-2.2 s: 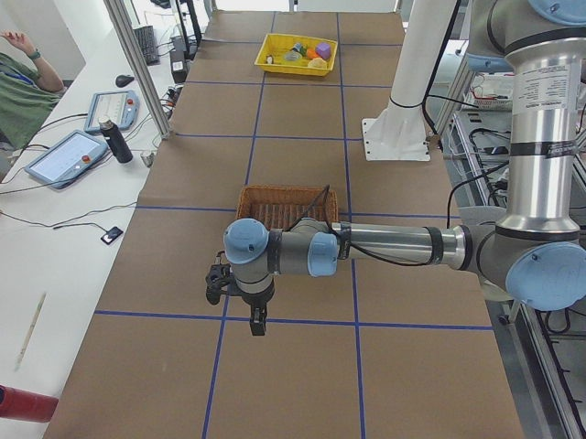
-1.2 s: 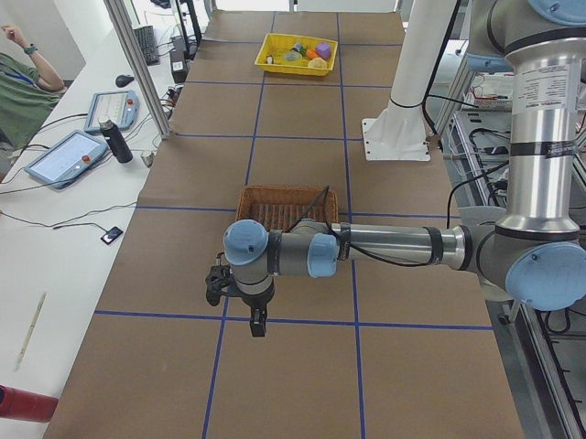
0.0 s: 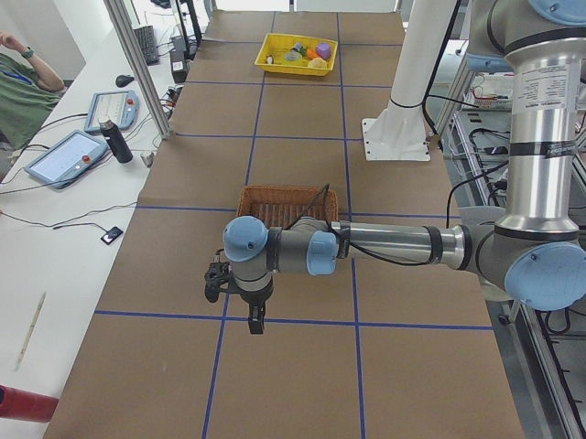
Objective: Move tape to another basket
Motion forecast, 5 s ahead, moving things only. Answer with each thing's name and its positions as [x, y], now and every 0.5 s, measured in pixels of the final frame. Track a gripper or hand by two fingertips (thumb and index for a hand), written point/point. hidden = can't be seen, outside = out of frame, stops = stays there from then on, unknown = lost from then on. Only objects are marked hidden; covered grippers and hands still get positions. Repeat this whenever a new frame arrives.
hand (with wristwatch) on the right: [1, 44]/[0, 37] outside outside outside outside [1, 44]/[4, 36] [3, 35]/[6, 27] [4, 26]/[8, 18] stops
robot's left gripper: [260, 328]/[263, 295] [254, 322]/[258, 289] [244, 315]/[249, 283] stops
robot's right gripper: [293, 8]/outside [290, 10]/[288, 2] [287, 11]/[284, 5] [286, 20]/[278, 14] [289, 32]/[278, 26] [290, 42]/[279, 38] [291, 51]/[280, 47] [293, 56]/[282, 53] [293, 58]/[282, 55] [293, 59]/[284, 57] [293, 61]/[286, 59]

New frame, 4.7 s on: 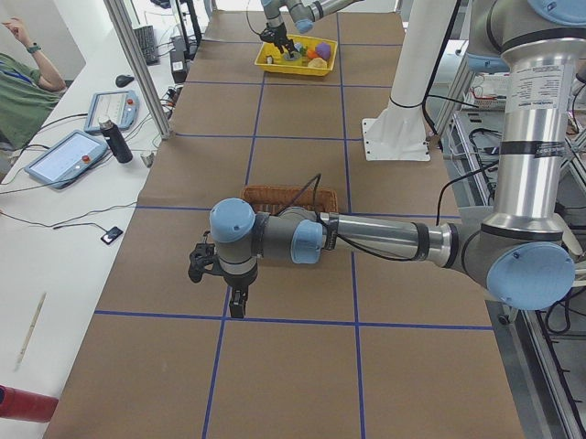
yellow tape roll: [292, 59] [292, 57] [290, 54] [279, 46] [269, 39] [264, 35] [267, 39] [274, 45] [284, 52] [294, 59] [299, 62]
robot's left gripper: [241, 313]/[247, 280] [241, 312]/[247, 280] [241, 311]/[247, 279] [230, 303]/[238, 271] [189, 290]/[199, 258] [173, 248]/[184, 218] [200, 200]/[201, 171] [241, 149]/[235, 124] [268, 112]/[260, 89] [277, 91]/[266, 70] [281, 77]/[268, 57]
robot's right gripper: [293, 60]/[285, 57] [291, 61]/[288, 60] [287, 54]/[284, 54] [280, 37]/[278, 36] [268, 35]/[267, 34] [262, 37]/[262, 37] [265, 42]/[266, 43] [275, 55]/[275, 57] [285, 61]/[286, 64] [295, 67]/[296, 70] [302, 70]/[302, 73]

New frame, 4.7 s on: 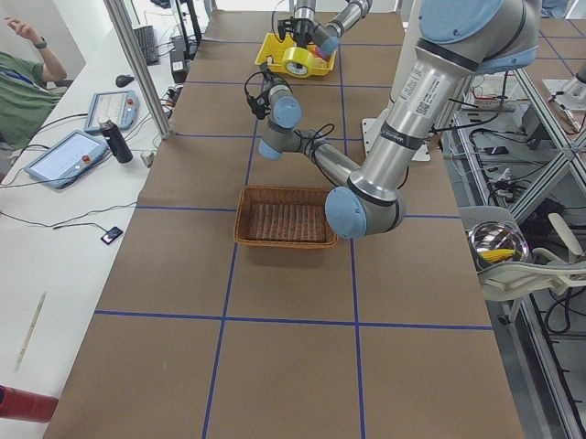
hand (with wristwatch) on the right: [8, 25]/[5, 18] [5, 34]/[4, 26] [2, 44]/[4, 34] [0, 50]/[4, 39] outside outside outside outside [5, 28]/[10, 19] stops
robot's left gripper: [277, 88]/[266, 67] [284, 74]/[271, 54] [293, 73]/[280, 54] [297, 70]/[284, 51] [300, 68]/[288, 49] [302, 66]/[290, 47] [303, 65]/[292, 48] [302, 64]/[293, 50] [301, 62]/[294, 51] stops

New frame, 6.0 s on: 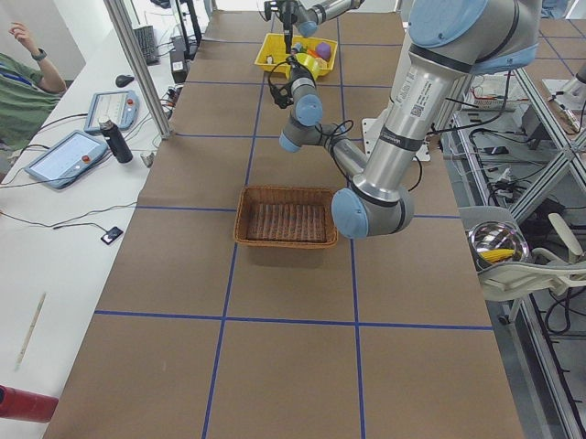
yellow tape roll: [303, 68] [271, 89] [255, 123] [242, 156] [255, 177] [267, 199] [275, 212] [279, 215] [282, 218] hidden hidden
green-handled reacher stick: hidden [33, 41] [35, 41] [36, 39] [31, 29] [26, 18] [25, 14] [27, 16] [28, 17] [35, 33] [40, 42]
hand (with wristwatch) on the right: [9, 32]/[12, 23] [36, 25]/[38, 18] [33, 26]/[34, 19] [30, 27]/[30, 20] [29, 28]/[29, 19] [27, 29]/[29, 19] [27, 29]/[30, 18] stops
hand on the left: outside [24, 46]/[33, 40] [22, 63]/[31, 62] [21, 79]/[30, 83] [35, 88]/[43, 95] [49, 97]/[56, 106] [57, 103]/[62, 113] stops
robot's left gripper: [296, 64]/[293, 58] [268, 81]/[267, 74] [238, 107]/[238, 100] [240, 150]/[241, 144] [254, 194]/[255, 189] [265, 204]/[265, 199] [274, 208]/[274, 203] [276, 216]/[276, 199] [257, 228]/[263, 209] [241, 289]/[249, 261] [235, 328]/[244, 294]
robot's right gripper: [285, 43]/[287, 54] [261, 26]/[262, 34] [248, 15]/[248, 17] [246, 14]/[244, 7] [262, 16]/[259, 6] [272, 17]/[269, 8] [275, 17]/[272, 9] [277, 17]/[274, 8] [281, 17]/[278, 8] [282, 13]/[279, 4] [288, 7]/outside

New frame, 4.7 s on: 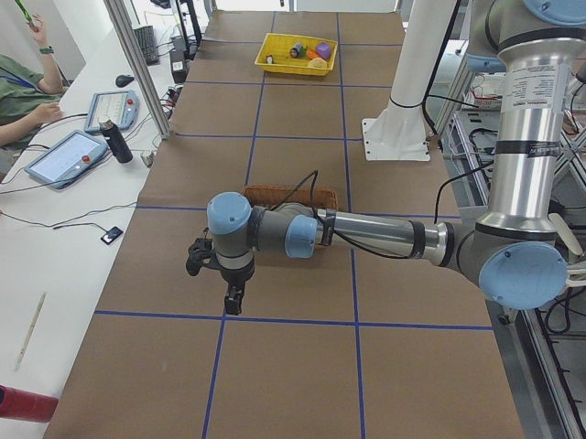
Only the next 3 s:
hand (with wristwatch) on the right: [29, 26]/[34, 16] [29, 27]/[33, 17] [29, 28]/[32, 18] [30, 33]/[31, 23] [33, 42]/[29, 34] [36, 52]/[27, 44] [38, 57]/[26, 49]
hand on the left: [57, 103]/[62, 113] [57, 104]/[62, 113] [57, 104]/[62, 113] [54, 101]/[60, 110] [49, 93]/[53, 102] [43, 84]/[46, 94] [39, 80]/[43, 90]
robot's left gripper: [237, 310]/[246, 279] [236, 328]/[244, 295] [240, 331]/[248, 297] [242, 332]/[250, 298] stops

